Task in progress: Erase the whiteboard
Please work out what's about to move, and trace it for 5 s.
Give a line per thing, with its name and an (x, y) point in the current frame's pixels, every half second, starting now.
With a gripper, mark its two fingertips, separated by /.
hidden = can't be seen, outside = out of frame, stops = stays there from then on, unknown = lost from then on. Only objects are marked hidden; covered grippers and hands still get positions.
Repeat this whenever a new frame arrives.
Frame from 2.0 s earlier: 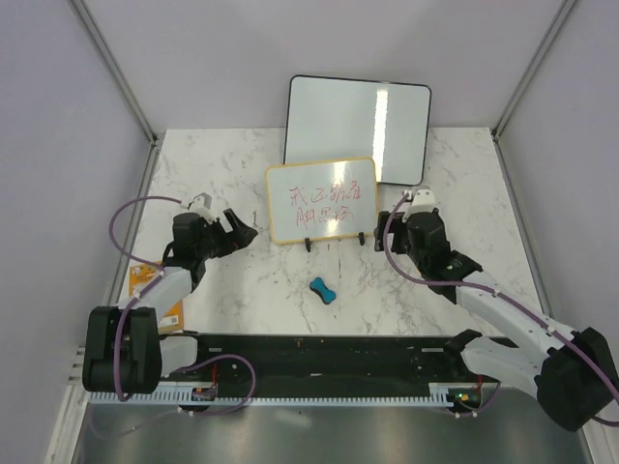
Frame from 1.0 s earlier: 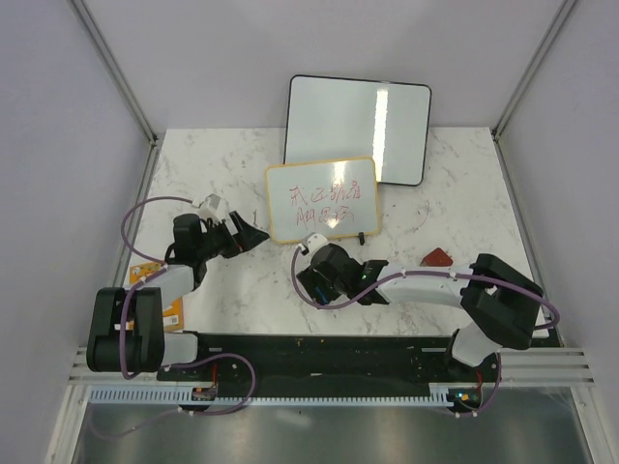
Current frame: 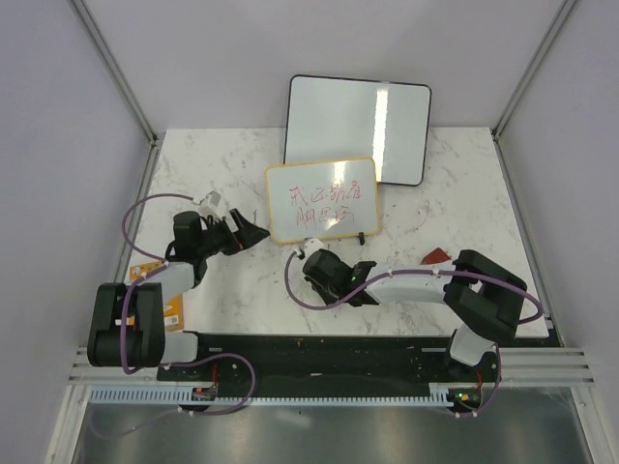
robot's left gripper: (250, 238)/(267, 232) (256, 215)/(270, 211) (272, 202)/(279, 200) (284, 194)/(284, 193) (284, 195)/(284, 195) (283, 194)/(283, 194) (284, 194)/(284, 194) stops
robot's right gripper: (320, 293)/(326, 289) (329, 272)/(332, 270) (342, 217)/(346, 216) (345, 202)/(348, 201) (351, 204)/(354, 204) (306, 212)/(309, 211) (306, 215)/(309, 214) (351, 202)/(355, 202) (314, 208)/(318, 207) (292, 200)/(295, 198) (297, 195)/(300, 194)

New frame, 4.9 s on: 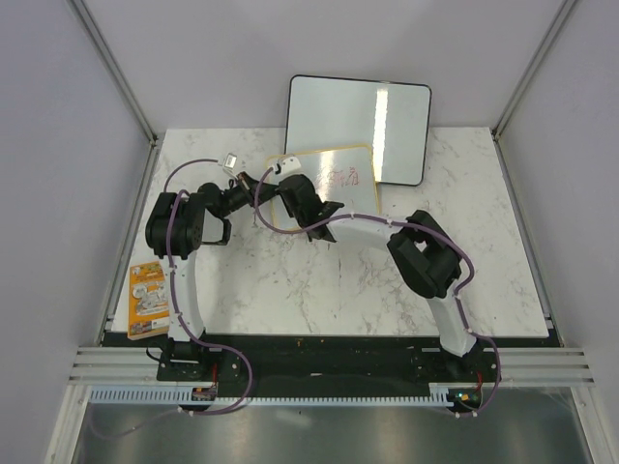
robot's right gripper: (294, 196)/(297, 195) (330, 181)/(333, 181) (351, 178)/(355, 178) (301, 184)/(304, 183) (286, 188)/(289, 186) (314, 188)/(317, 187) (333, 179)/(336, 179) (302, 177)/(305, 176) (282, 180)/(285, 179) (284, 178)/(287, 176) (290, 172)/(294, 171)

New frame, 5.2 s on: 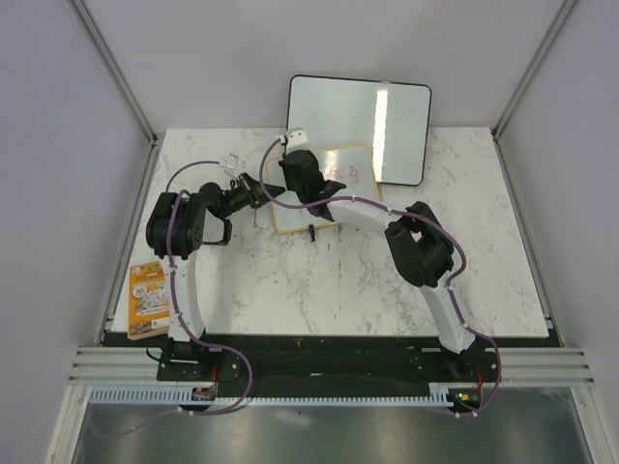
robot's right gripper: (292, 170)/(296, 169) (297, 174)/(300, 173) (302, 196)/(305, 195) (300, 193)/(303, 192) (304, 198)/(307, 197) (301, 209)/(304, 208) (331, 200)/(334, 200) (301, 212)/(305, 210) (303, 214)/(306, 213) (325, 199)/(329, 198) (320, 202)/(324, 202)

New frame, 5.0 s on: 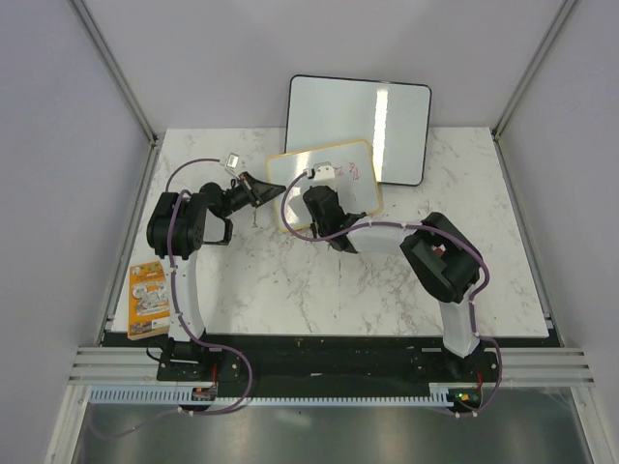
robot's right gripper: (320, 202)/(324, 202) (352, 198)/(355, 198) (363, 197)/(366, 197) (312, 208)/(316, 208) (311, 203)/(314, 202) (368, 168)/(372, 168) (359, 165)/(362, 165) (333, 157)/(336, 156) (349, 157)/(352, 157) (354, 175)/(358, 175) (356, 176)/(359, 175)

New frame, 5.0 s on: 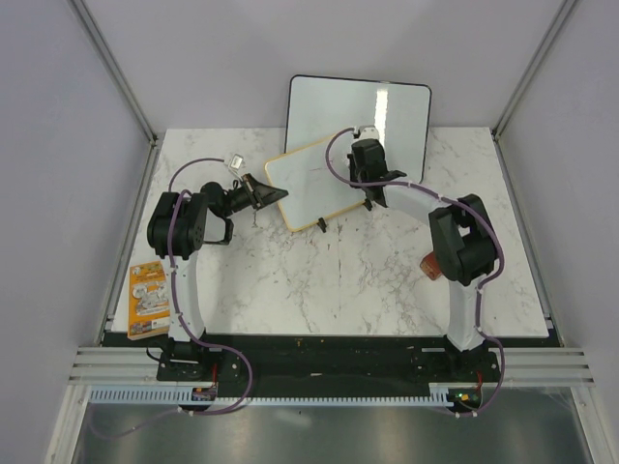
blue bone-shaped eraser: hidden hidden hidden hidden hidden (358, 163) hidden hidden (315, 170) (342, 159) hidden
robot's right gripper: (356, 175)/(359, 175) (352, 160)/(355, 160) (362, 182)/(365, 182) (362, 183)/(365, 183) (346, 148)/(349, 148) (351, 161)/(354, 161) (357, 176)/(360, 175) (334, 170)/(338, 169) (309, 176)/(312, 175) (339, 163)/(342, 163) (359, 159)/(363, 159)

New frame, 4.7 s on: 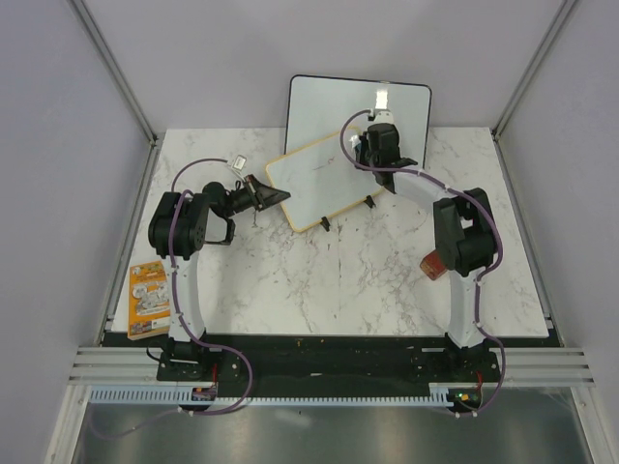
robot's right gripper: (362, 157)/(365, 157) (350, 161)/(353, 161) (347, 153)/(350, 152) (348, 127)/(351, 126) (354, 159)/(357, 158) (339, 134)/(343, 134) (315, 153)/(319, 152) (329, 150)/(332, 150) (331, 150)/(334, 150) (297, 170)/(300, 169) (348, 146)/(351, 146)

